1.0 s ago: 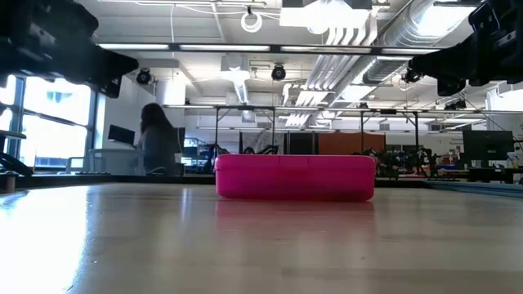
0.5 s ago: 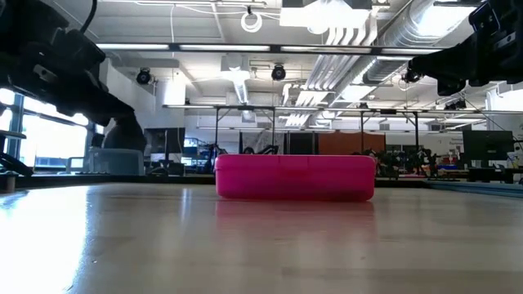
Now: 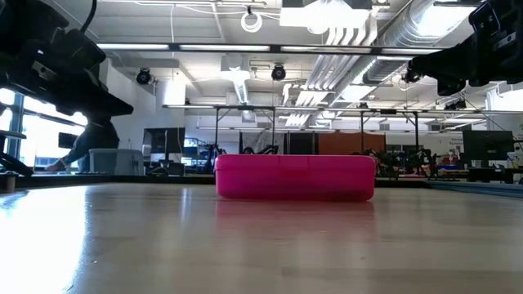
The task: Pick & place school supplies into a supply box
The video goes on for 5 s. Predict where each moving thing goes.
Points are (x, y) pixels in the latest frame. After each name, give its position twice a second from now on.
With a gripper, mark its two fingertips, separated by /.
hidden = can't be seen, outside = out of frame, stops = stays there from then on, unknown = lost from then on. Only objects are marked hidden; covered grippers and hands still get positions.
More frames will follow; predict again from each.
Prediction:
robot's left gripper: (132, 110)/(130, 109) (133, 84)/(132, 82) (132, 70)/(130, 68) stops

